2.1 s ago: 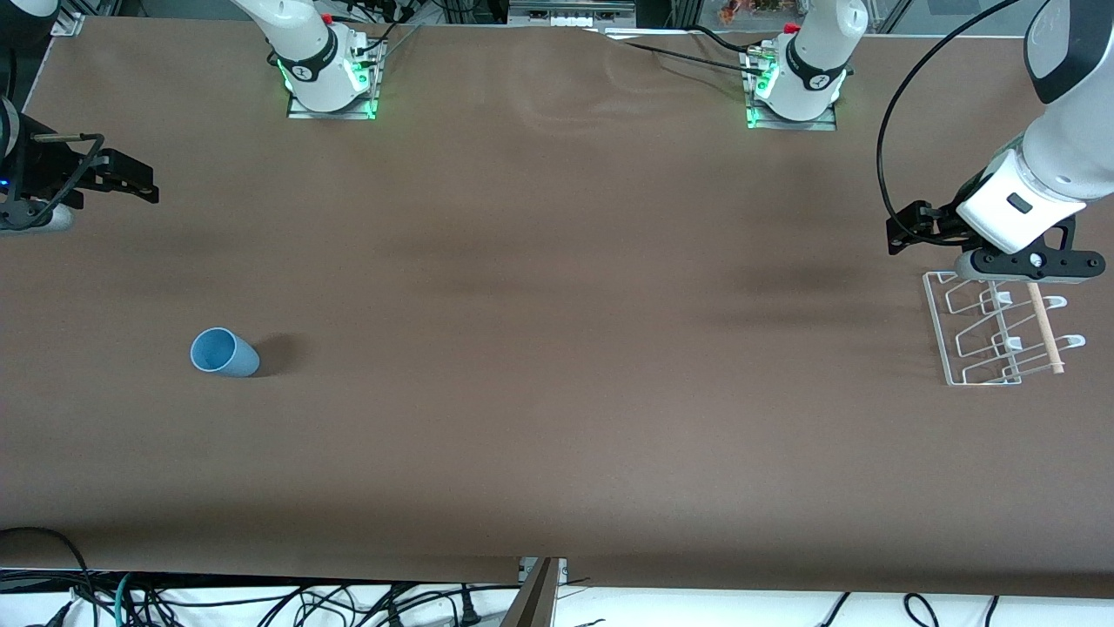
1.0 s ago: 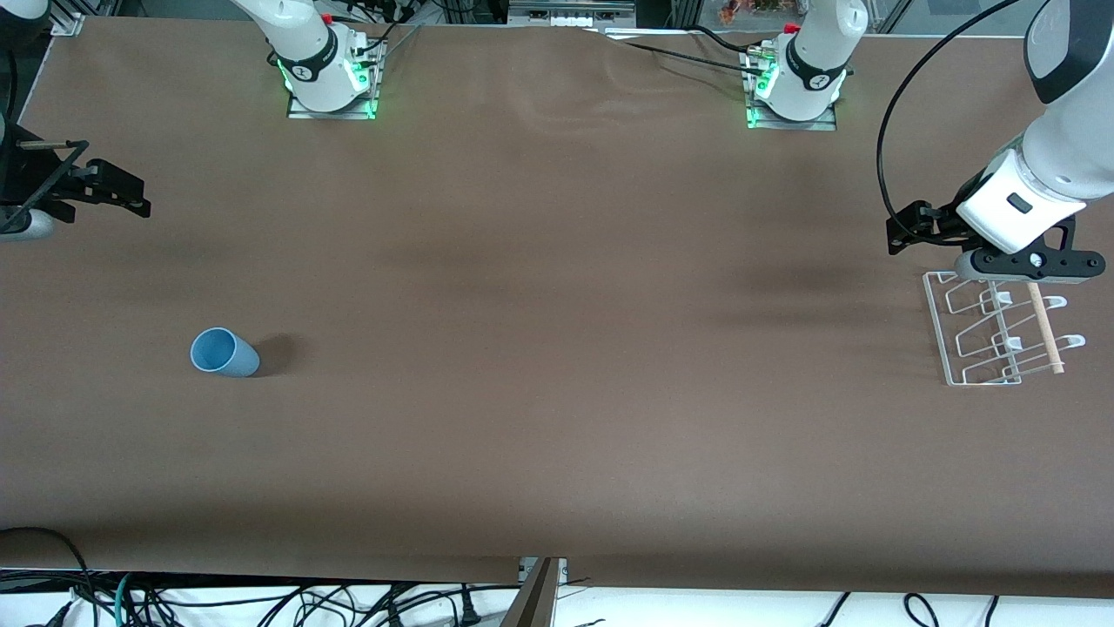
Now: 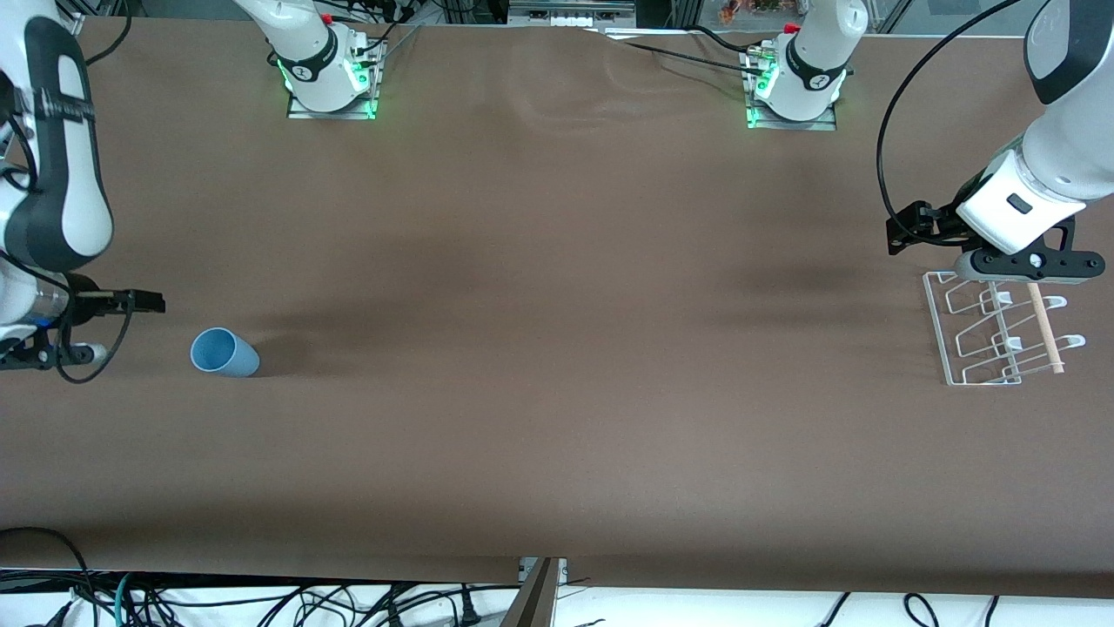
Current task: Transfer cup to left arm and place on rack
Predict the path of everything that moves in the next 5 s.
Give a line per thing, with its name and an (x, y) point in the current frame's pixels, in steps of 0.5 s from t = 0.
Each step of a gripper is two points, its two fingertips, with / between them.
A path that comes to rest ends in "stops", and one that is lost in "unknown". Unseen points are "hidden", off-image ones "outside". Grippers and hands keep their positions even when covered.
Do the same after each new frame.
blue cup: (225, 352) (225, 352) (225, 352) (231, 356) (236, 360) (313, 355) (473, 322) (548, 291) (623, 260) (698, 229) (701, 230)
robot's left gripper: (892, 247)/(960, 250) (892, 248)/(960, 250) (892, 248)/(960, 251) (892, 248)/(960, 251) (892, 248)/(960, 251) (891, 247)/(959, 250) (866, 233)/(930, 253) (834, 228)/(882, 269) (793, 214)/(822, 270) (757, 212)/(770, 276) (730, 219)/(735, 286)
robot's right gripper: (104, 310)/(160, 307) (129, 340)/(181, 338) (148, 346)/(197, 344) (186, 353)/(209, 352) (214, 360)/(216, 360) (291, 349)/(294, 349) (452, 311)/(454, 313) (566, 275)/(568, 277) (673, 220)/(675, 223) (687, 213)/(690, 214) (686, 215)/(688, 217)

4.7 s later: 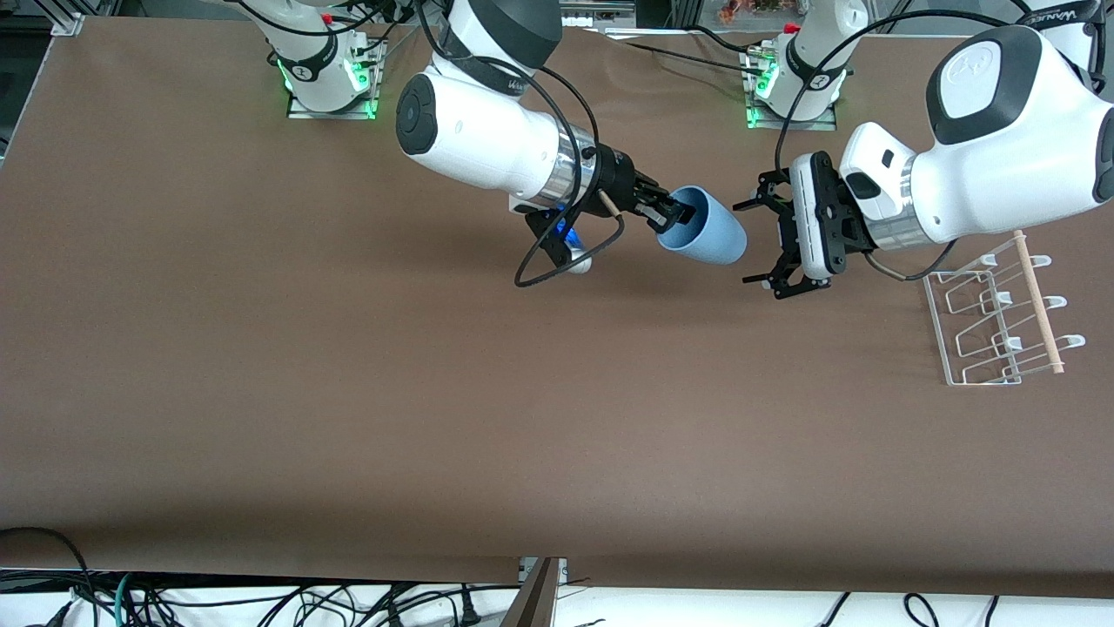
blue cup: (703, 226) (700, 232) (700, 232) (702, 232) (743, 239) (783, 246) (823, 253) (925, 257) (1026, 261) (1037, 231) (1028, 225)
robot's left gripper: (739, 211)/(748, 276) (723, 221)/(725, 286) (702, 213)/(700, 275) (699, 217)/(696, 269) (702, 215)/(698, 266) (737, 213)/(732, 264) (837, 233)/(839, 281) (944, 255)/(959, 300) (1011, 242)/(1040, 282) (1027, 214)/(1054, 252) (1021, 212)/(1045, 246)
robot's right gripper: (687, 213)/(690, 215) (685, 217)/(687, 219) (686, 217)/(688, 219) (686, 219)/(688, 221) (671, 215)/(690, 237) (577, 207)/(609, 251) (363, 234)/(381, 287) (253, 225)/(275, 272) (200, 220)/(231, 265) (200, 228)/(253, 255) (147, 206)/(212, 209)

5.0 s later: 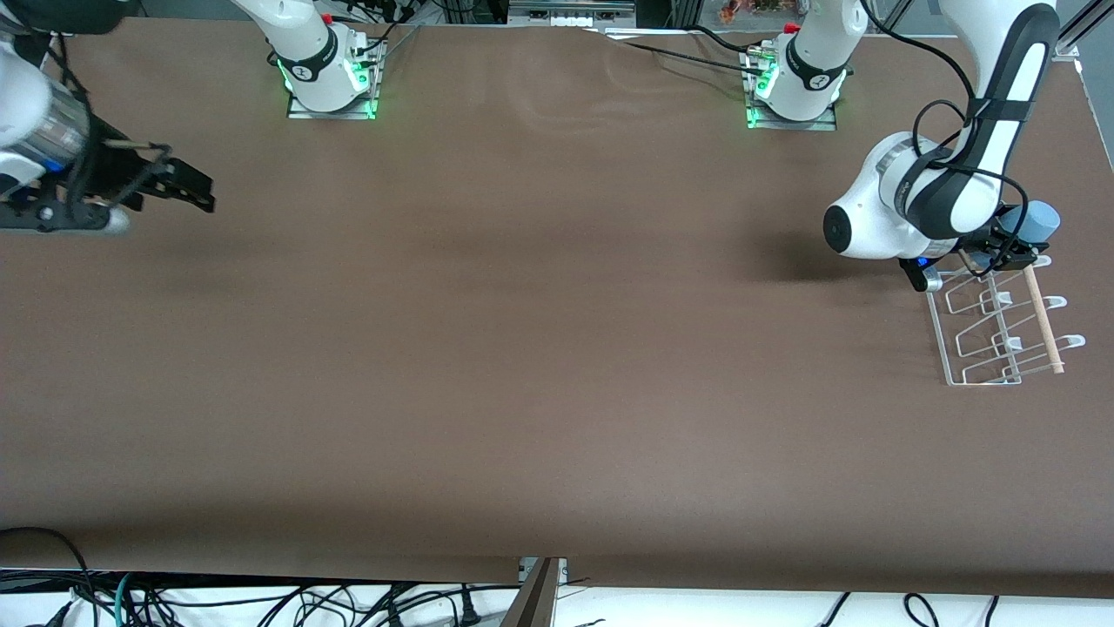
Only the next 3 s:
blue cup: (1027, 225) (1016, 231) (1004, 240) (976, 278) (971, 278) stops
robot's left gripper: (1021, 213)/(1045, 246) (1014, 215)/(1037, 246) (1004, 225)/(1024, 256) (1004, 225)/(1031, 263) (962, 208)/(1022, 230) (870, 214)/(930, 224) (916, 270)/(987, 278)
robot's right gripper: (142, 205)/(208, 207) (117, 203)/(185, 200) (113, 206)/(181, 202) (116, 211)/(185, 206) (119, 213)/(190, 206) (127, 226)/(195, 220) (125, 227)/(194, 220)

